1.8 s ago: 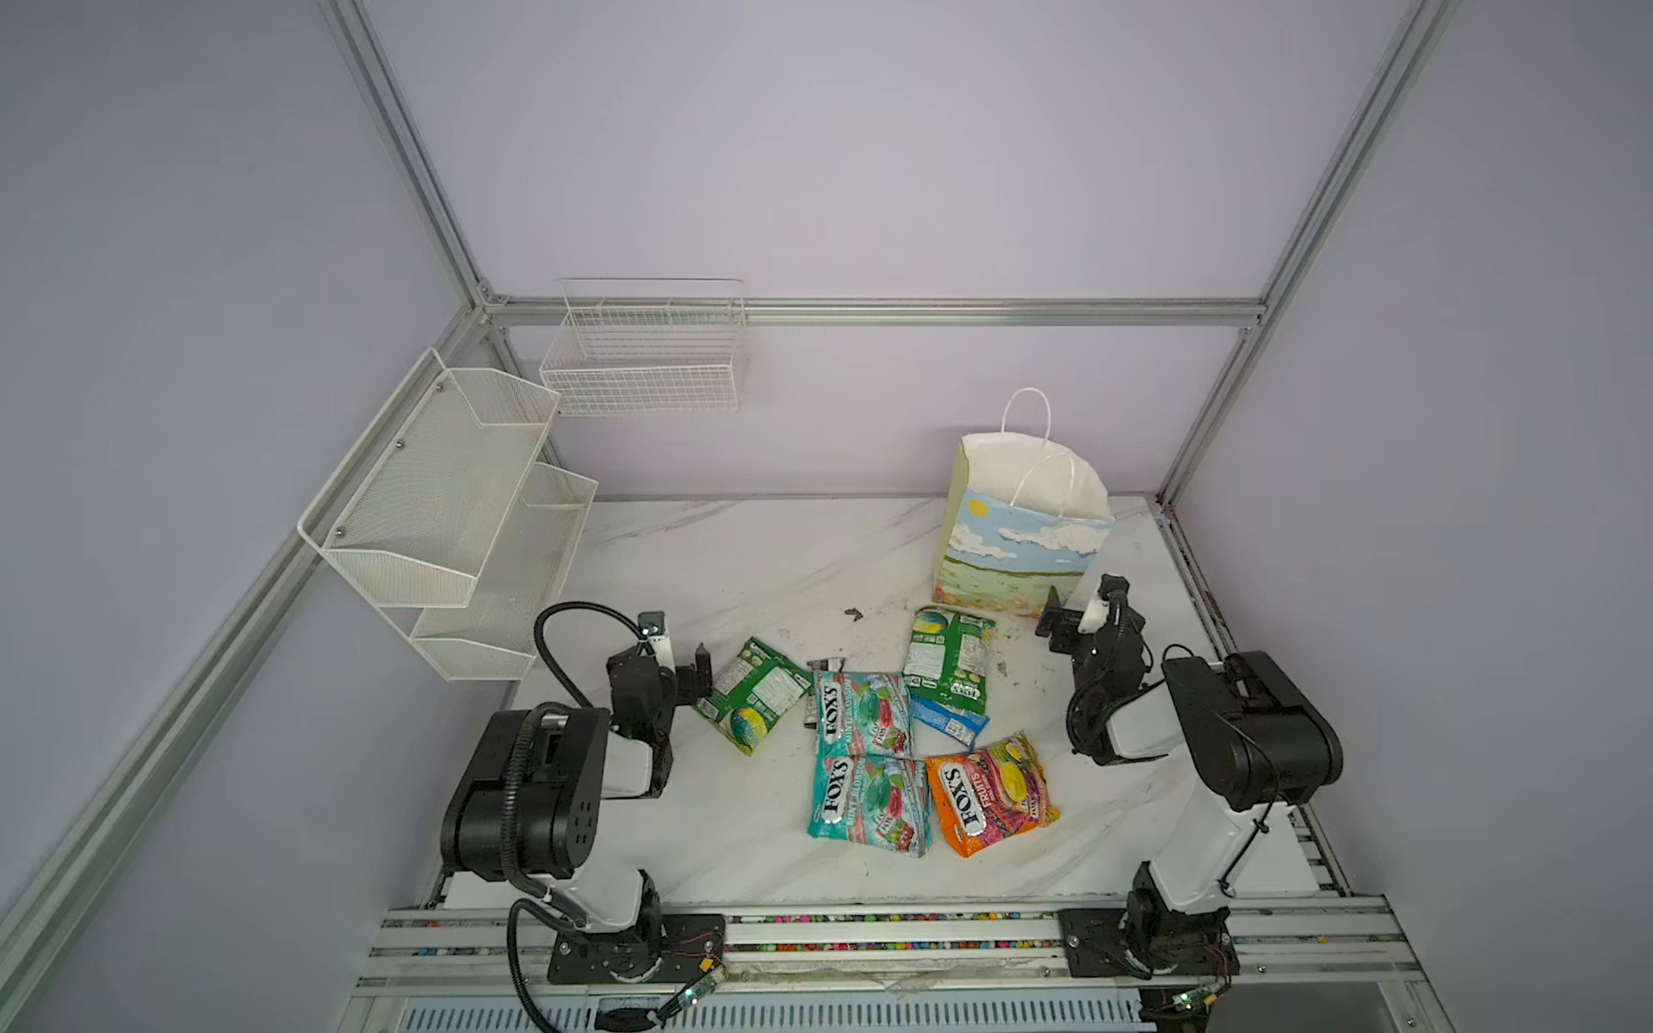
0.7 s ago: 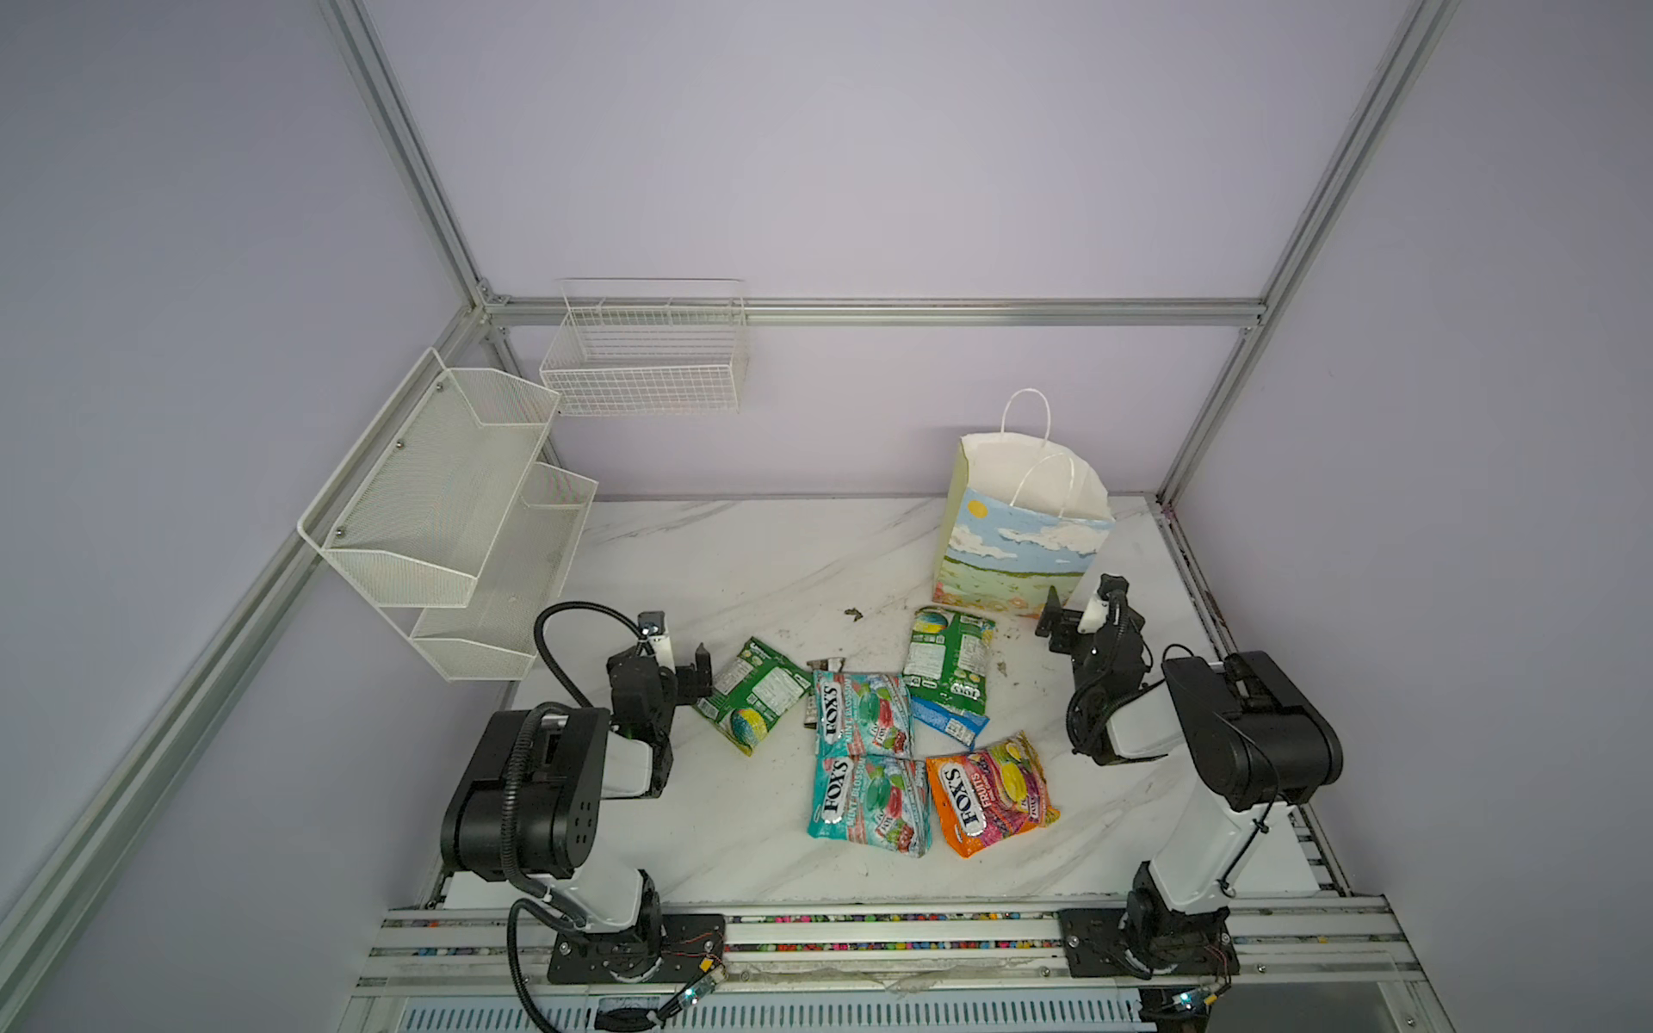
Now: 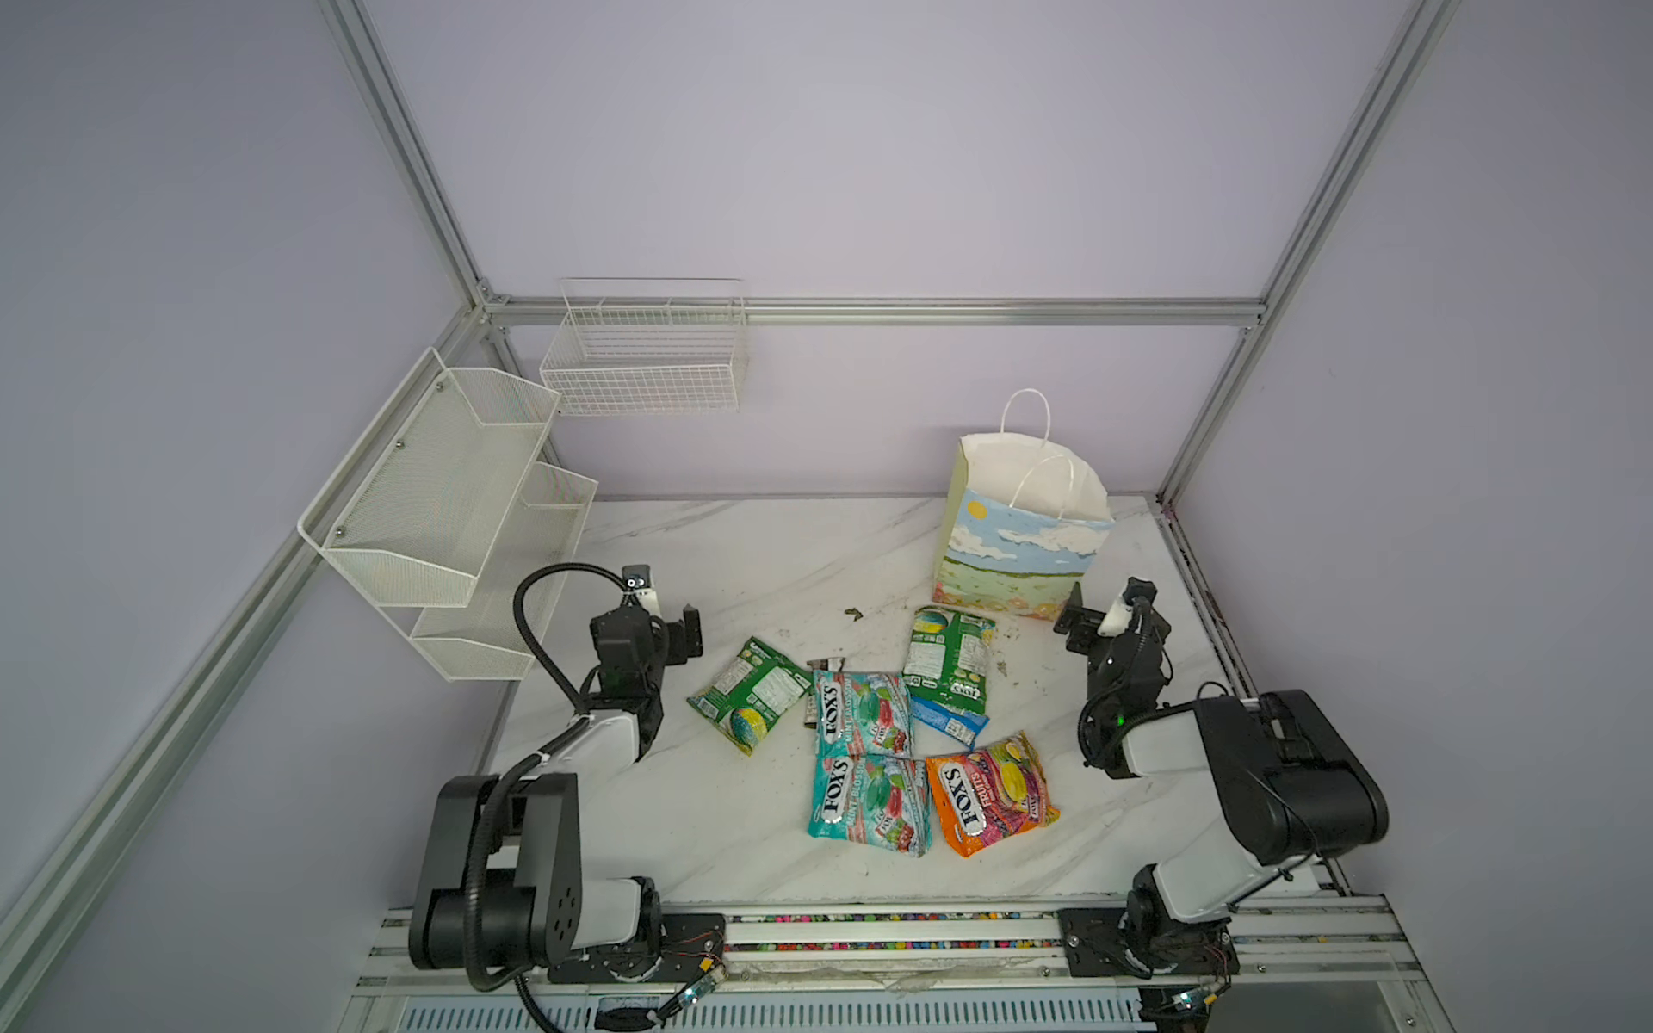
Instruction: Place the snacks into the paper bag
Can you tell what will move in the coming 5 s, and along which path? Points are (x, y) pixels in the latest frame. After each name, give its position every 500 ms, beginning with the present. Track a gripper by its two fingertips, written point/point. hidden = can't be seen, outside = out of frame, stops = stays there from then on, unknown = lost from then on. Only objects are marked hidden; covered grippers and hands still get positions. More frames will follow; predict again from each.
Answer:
paper bag with landscape print: (1020, 524) (1020, 524) (1020, 524) (1020, 524) (1020, 524) (1020, 524) (1016, 527) (986, 526) (939, 526) (907, 532) (894, 535)
robot's left gripper: (621, 613)/(687, 608) (668, 525)/(735, 510) (800, 443)/(860, 425) (875, 475)/(927, 450) (873, 466)/(928, 449) (848, 498)/(907, 485) (829, 497)/(891, 486) (826, 504)/(888, 497) (836, 496)/(897, 490) (809, 485)/(869, 477) (804, 492)/(846, 486)
robot's right gripper: (1077, 585)/(1142, 600) (1135, 575)/(1185, 622) (1092, 553)/(1142, 595) (1143, 501)/(1186, 542) (1111, 452)/(1170, 481) (1098, 462)/(1155, 483) (1065, 494)/(1103, 503) (1036, 496)/(1050, 498) (1000, 502)/(1003, 502) (953, 504)/(955, 503) (940, 504)/(943, 503)

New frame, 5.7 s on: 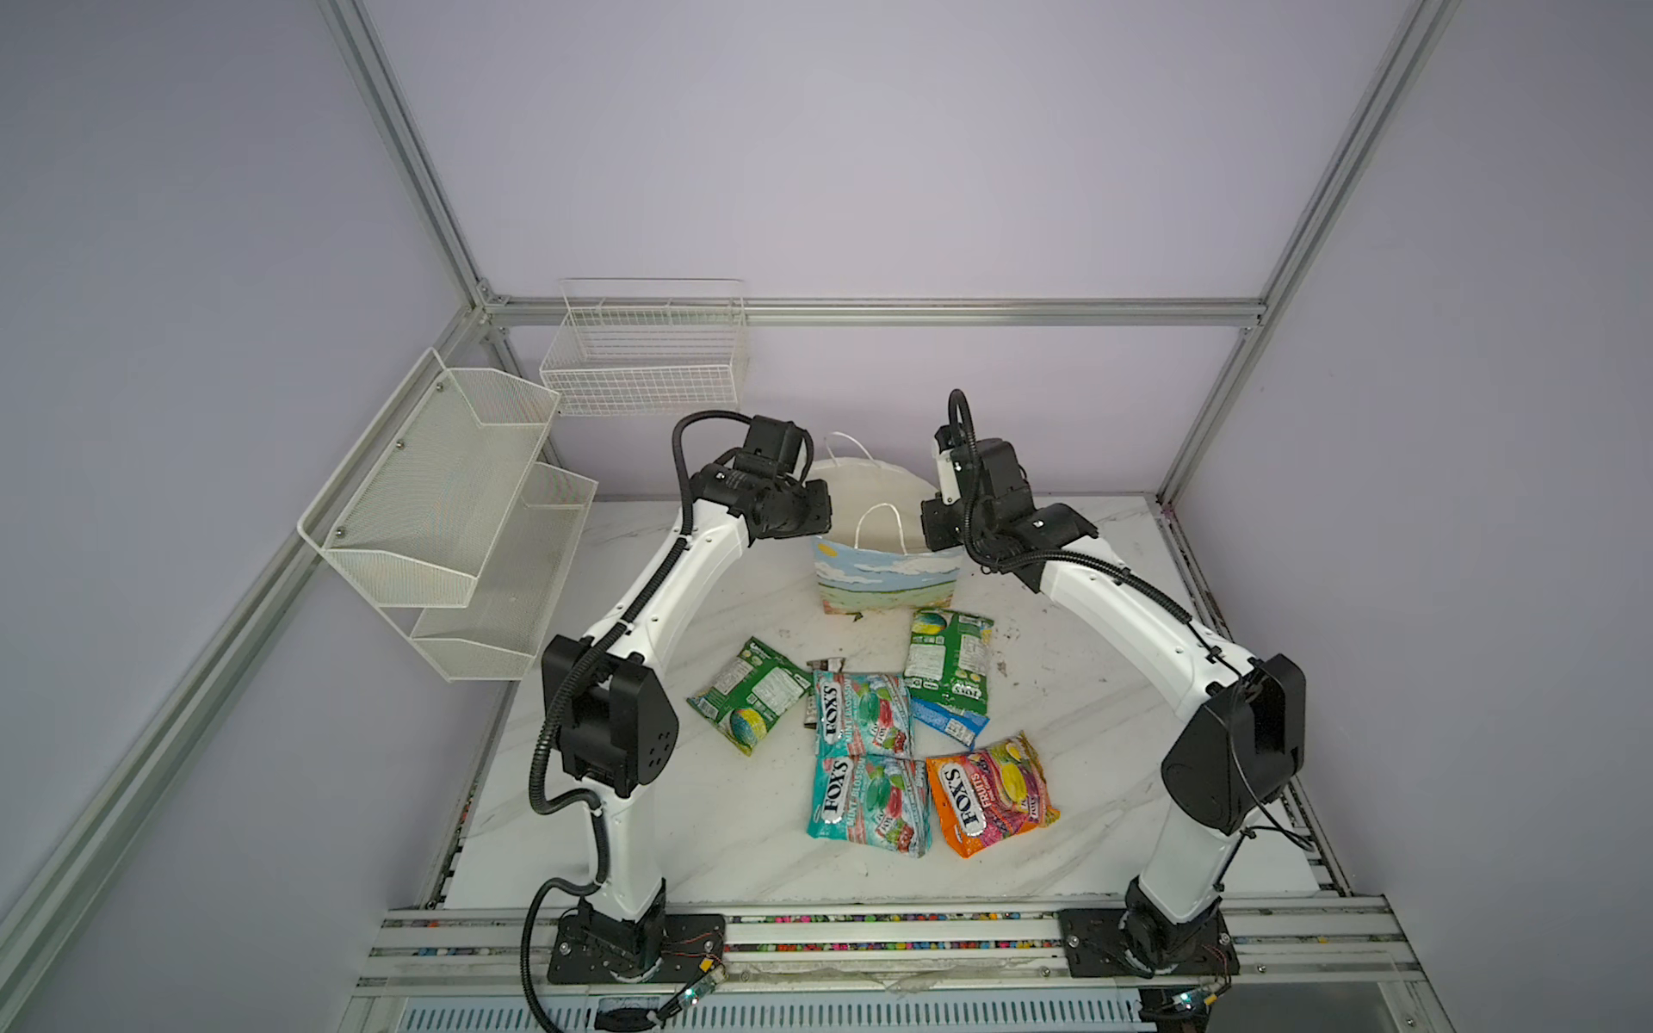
paper bag with landscape print: (883, 537) (863, 541) (842, 546) (821, 550) (801, 549) (779, 547) (751, 541) (724, 538) (698, 535) (683, 540) (671, 546)
robot's left gripper: (808, 516)/(829, 513) (810, 515)/(811, 514) (785, 502)/(787, 502) (759, 506)/(761, 506) (749, 500)/(751, 500) (729, 496)/(731, 496) (708, 477)/(710, 477) (671, 478)/(673, 478) (625, 478)/(627, 478) (599, 485)/(602, 484) (589, 490)/(591, 490)
robot's right gripper: (932, 507)/(936, 506) (923, 512)/(928, 511) (903, 521)/(931, 512) (889, 556)/(930, 543) (898, 561)/(943, 547) (907, 578)/(956, 563) (887, 617)/(930, 607) (846, 664)/(884, 656) (788, 710)/(832, 699) (752, 724)/(800, 713) (752, 704)/(804, 700)

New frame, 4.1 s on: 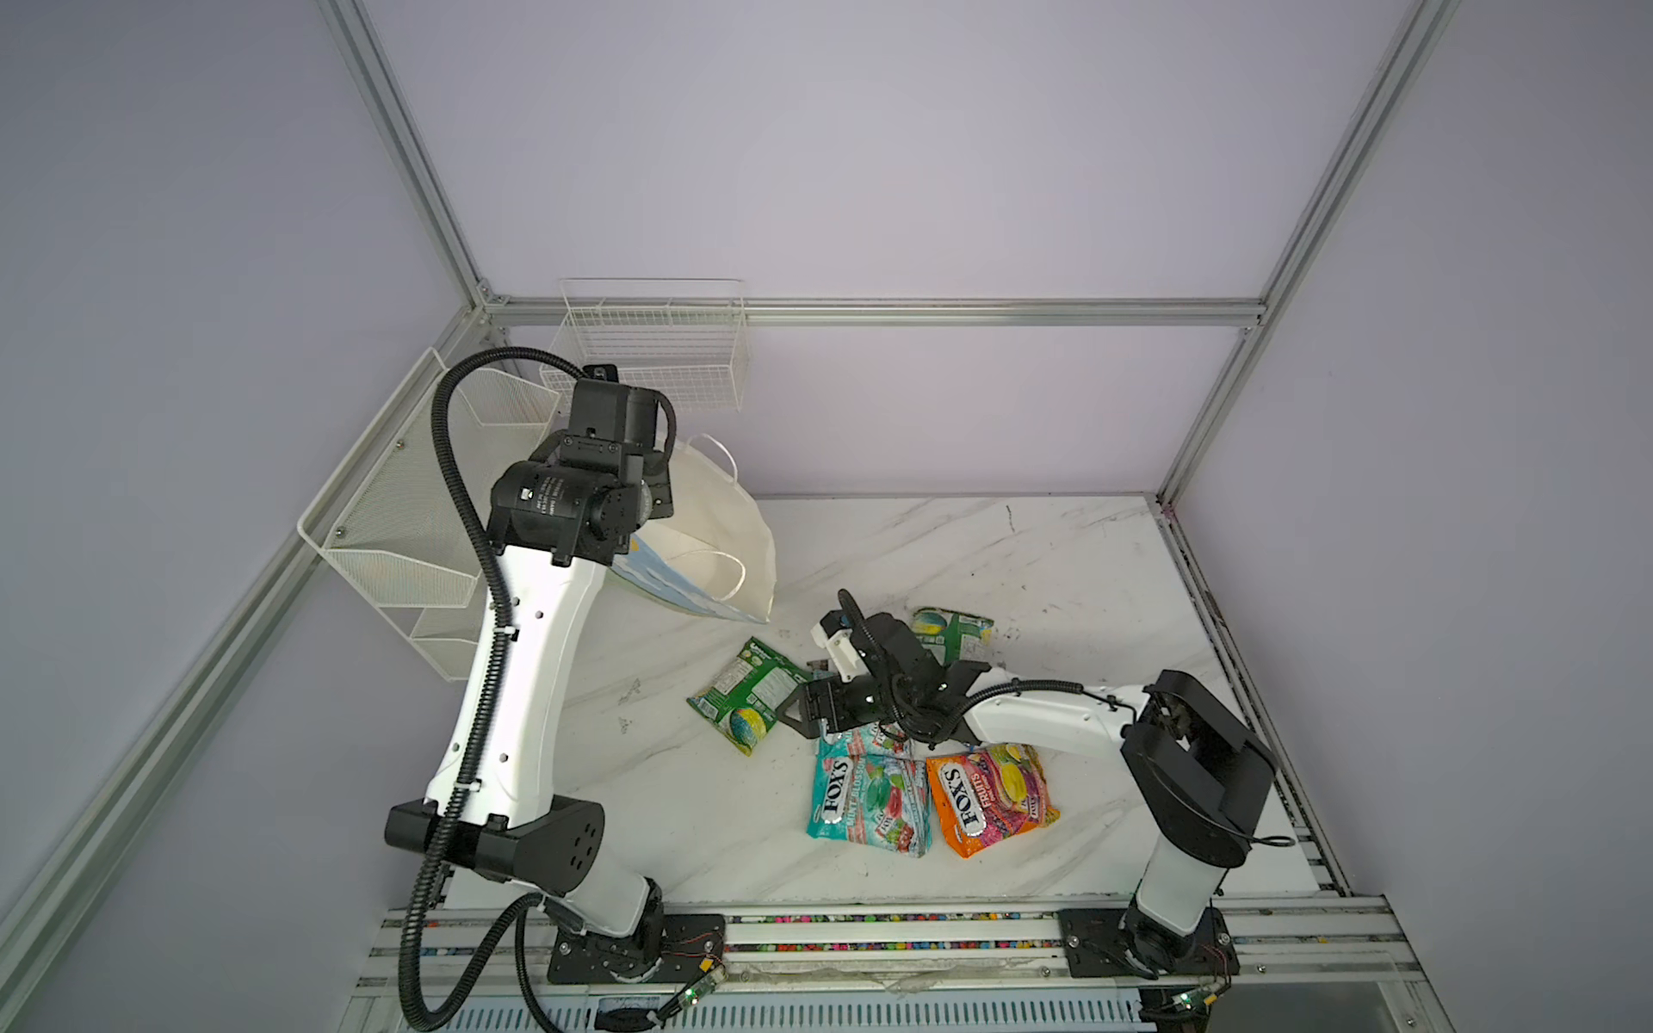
paper bag with landscape print: (692, 535) (681, 541) (669, 547) (663, 558) (666, 558) (667, 562) (660, 568) (665, 568) (671, 589) (678, 609) (722, 622)
green snack packet: (752, 692) (752, 692) (752, 692) (748, 692) (746, 692) (746, 693) (744, 698) (750, 697) (794, 679) (838, 661) (876, 628)
dark brown snack bar: (821, 692) hidden hidden hidden hidden hidden hidden hidden hidden hidden (855, 671)
robot's left gripper: (617, 480)/(620, 480) (596, 486)/(599, 485) (588, 491)/(591, 491) (587, 492)/(590, 491) (591, 497)/(593, 497) (594, 504)/(596, 503) (583, 507)/(585, 506) (584, 510)/(587, 509) (594, 522)/(597, 522) (612, 533)/(614, 532) (677, 557)/(679, 557)
robot's right gripper: (776, 715)/(822, 704) (750, 722)/(798, 712) (757, 698)/(808, 696) (772, 669)/(822, 670) (762, 672)/(804, 674) (767, 679)/(804, 683) (772, 693)/(800, 695) (786, 699)/(797, 699) (798, 706)/(801, 706) (830, 664)/(833, 664) (882, 622)/(884, 622)

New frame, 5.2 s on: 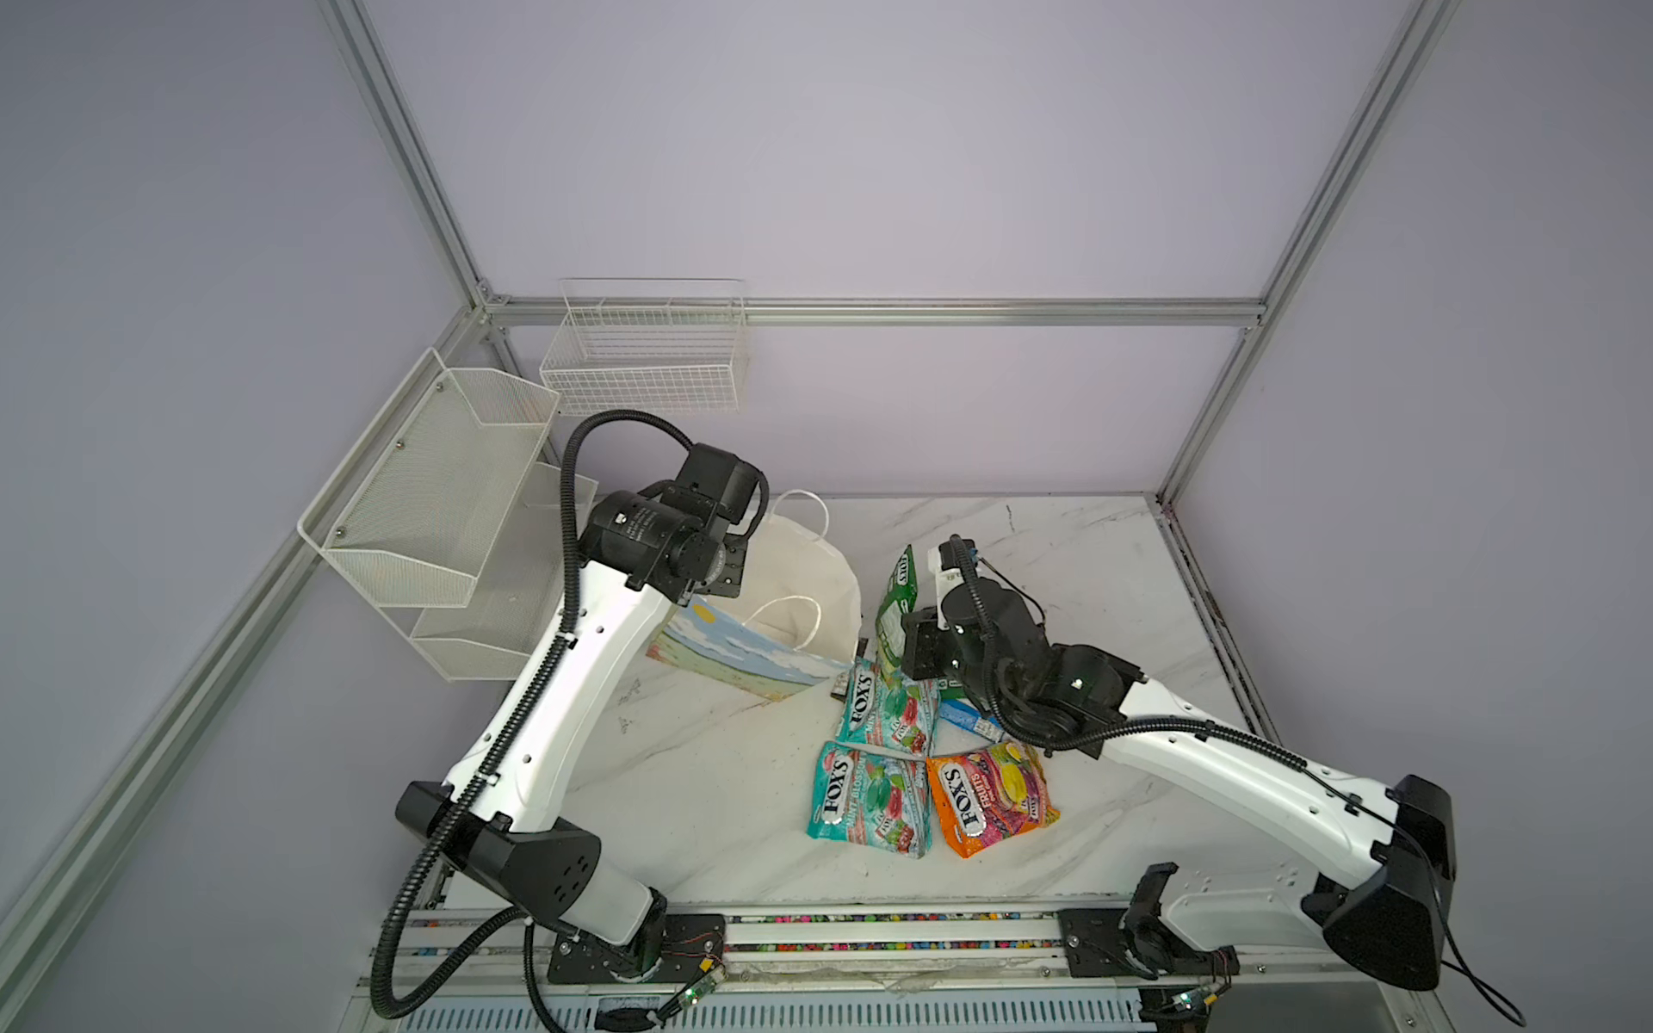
green snack packet: (896, 615) (919, 602) (917, 593) (897, 580) (867, 593) (838, 601) (815, 591) (799, 596) (781, 642) (765, 633) (759, 629)
robot's right gripper: (904, 620)/(906, 620) (932, 612)/(934, 611) (932, 609)/(935, 607) (921, 591)/(923, 588) (898, 609)/(900, 606) (870, 613)/(871, 610) (839, 600)/(841, 597) (817, 608)/(819, 606) (792, 622)/(812, 600) (804, 611)/(832, 579) (855, 614)/(904, 592)

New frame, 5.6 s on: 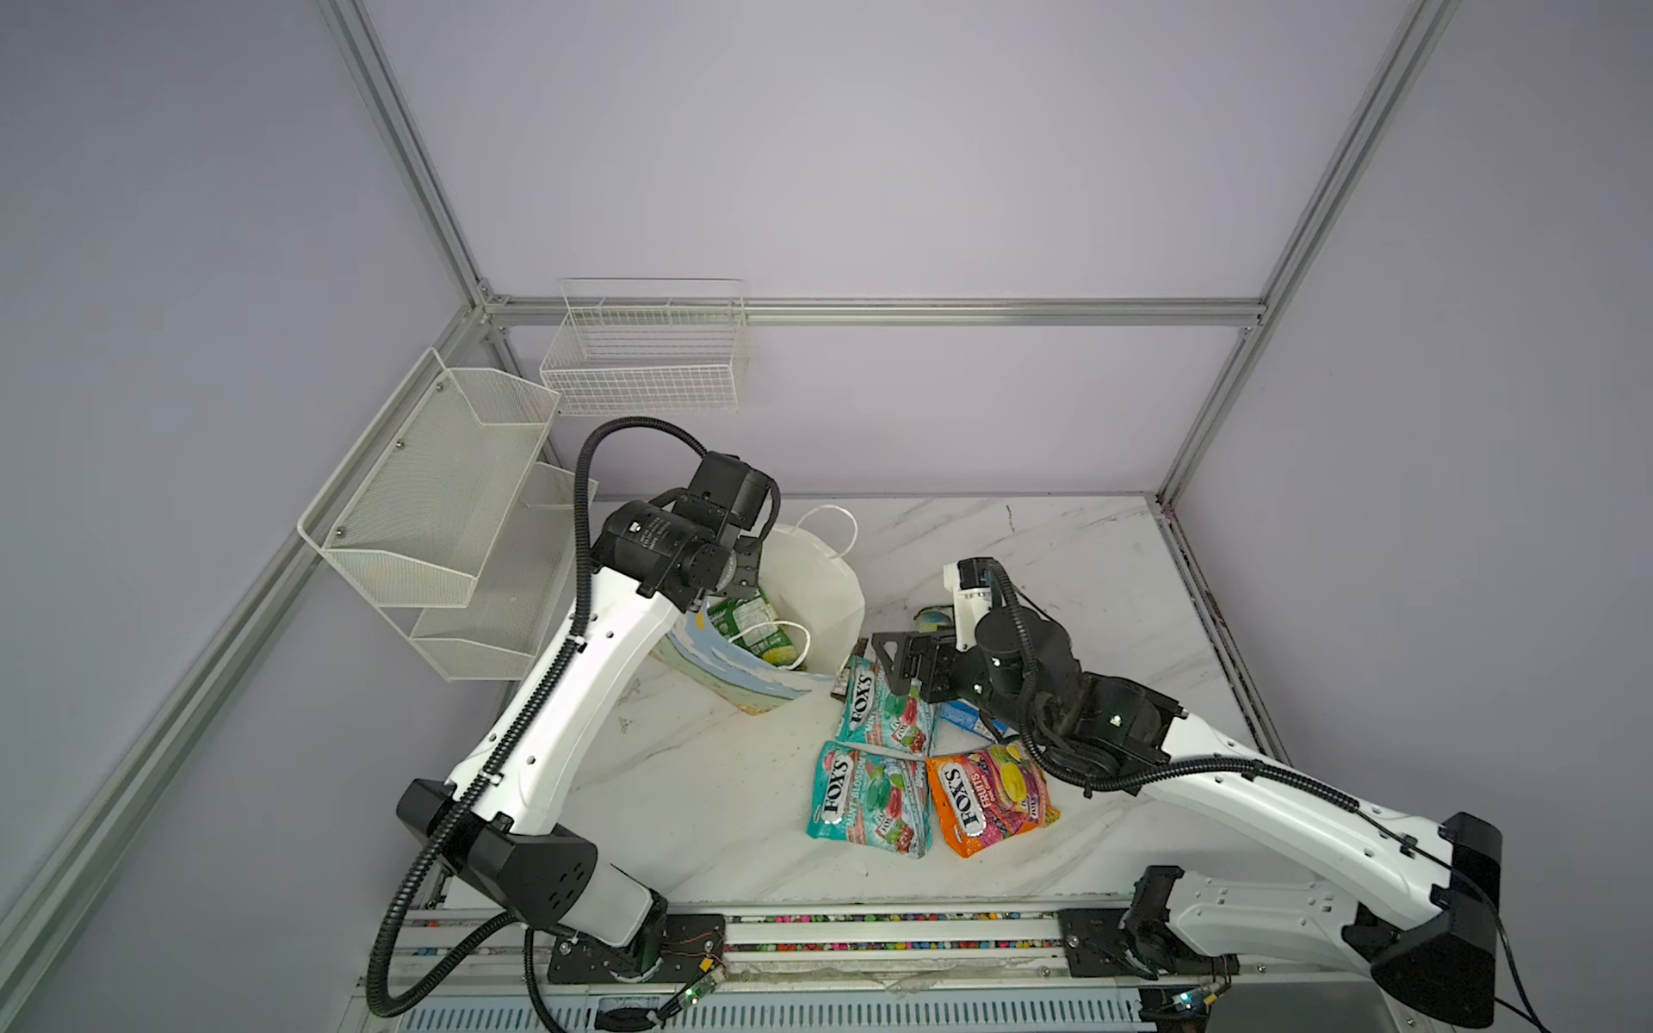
robot's right gripper: (875, 638)/(936, 632) (886, 669)/(945, 668) (916, 690)/(968, 698) (916, 706)/(957, 717) (912, 717)/(949, 727) (904, 717)/(935, 726) (900, 717)/(924, 724) (911, 719)/(917, 721) (917, 716)/(924, 717) (922, 711)/(929, 712) (919, 703)/(926, 704)

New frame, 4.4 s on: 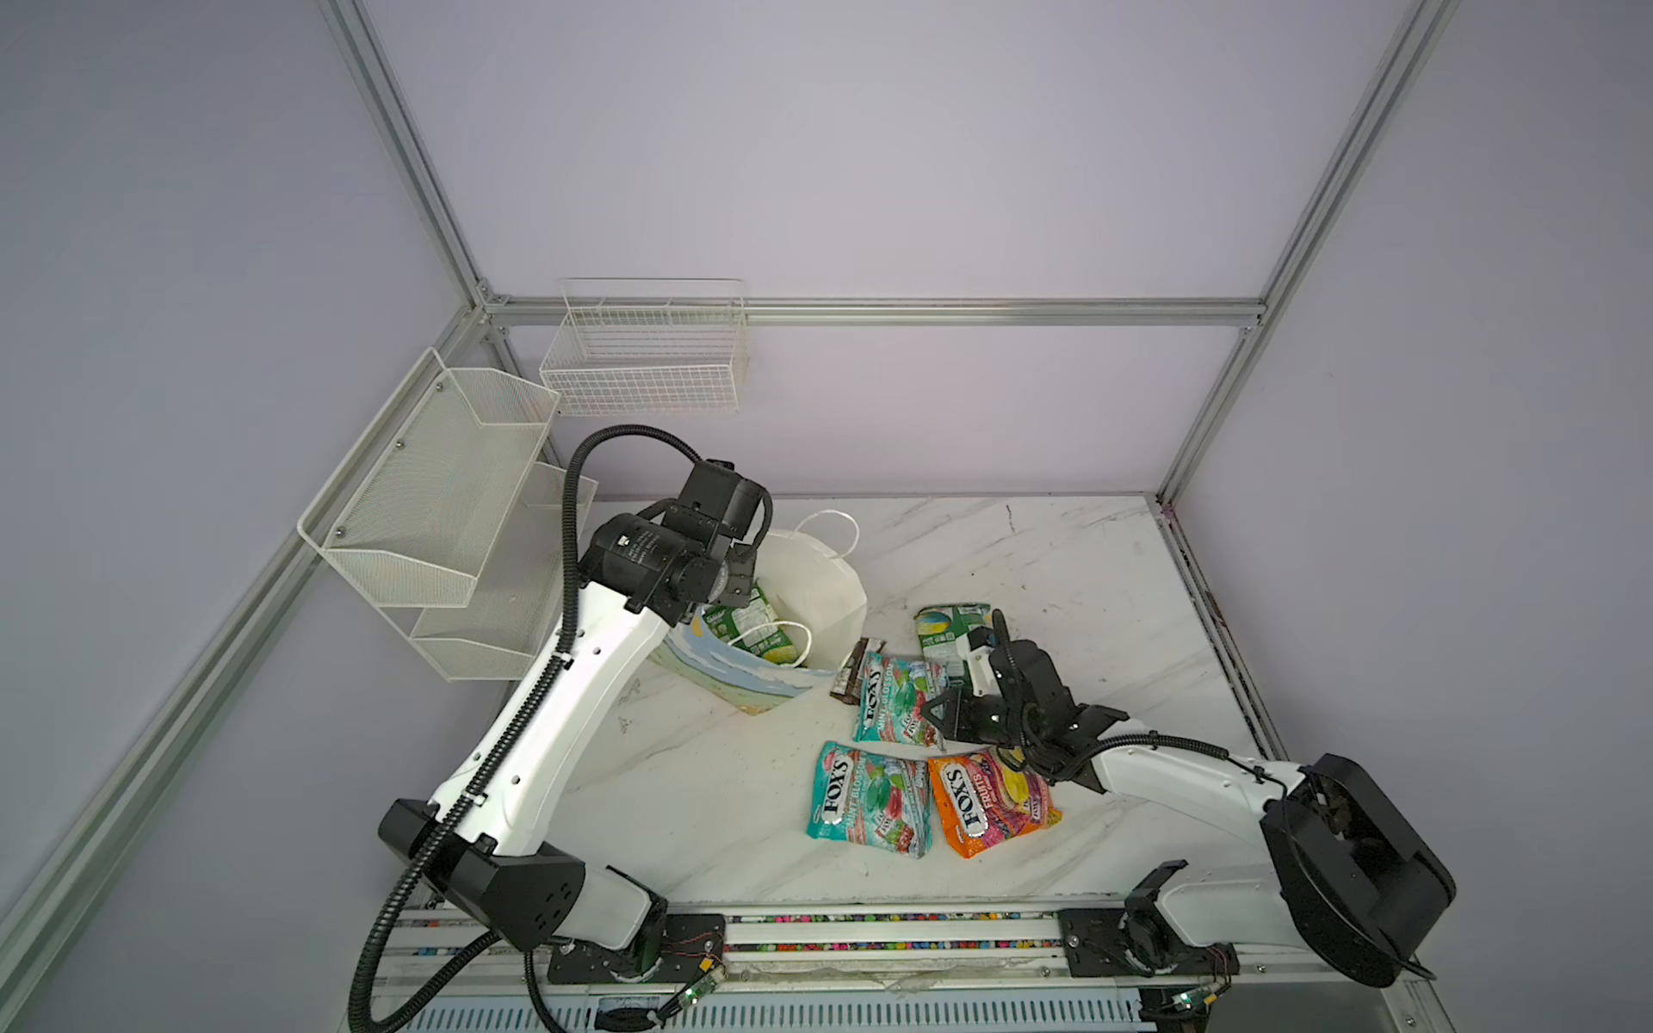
teal Fox's candy packet: (901, 697) (899, 692) (902, 689) (907, 683) (914, 676) (925, 656) (934, 631) (929, 614) (923, 609) (909, 608) (881, 613)
robot's right gripper: (922, 711)/(929, 711) (919, 704)/(926, 705) (920, 704)/(927, 704) (924, 700)/(931, 699) (933, 687)/(941, 687) (947, 672)/(955, 671) (956, 650)/(965, 648) (951, 638)/(959, 635) (945, 630)/(954, 627) (937, 629)/(946, 626) (912, 635)/(920, 631)

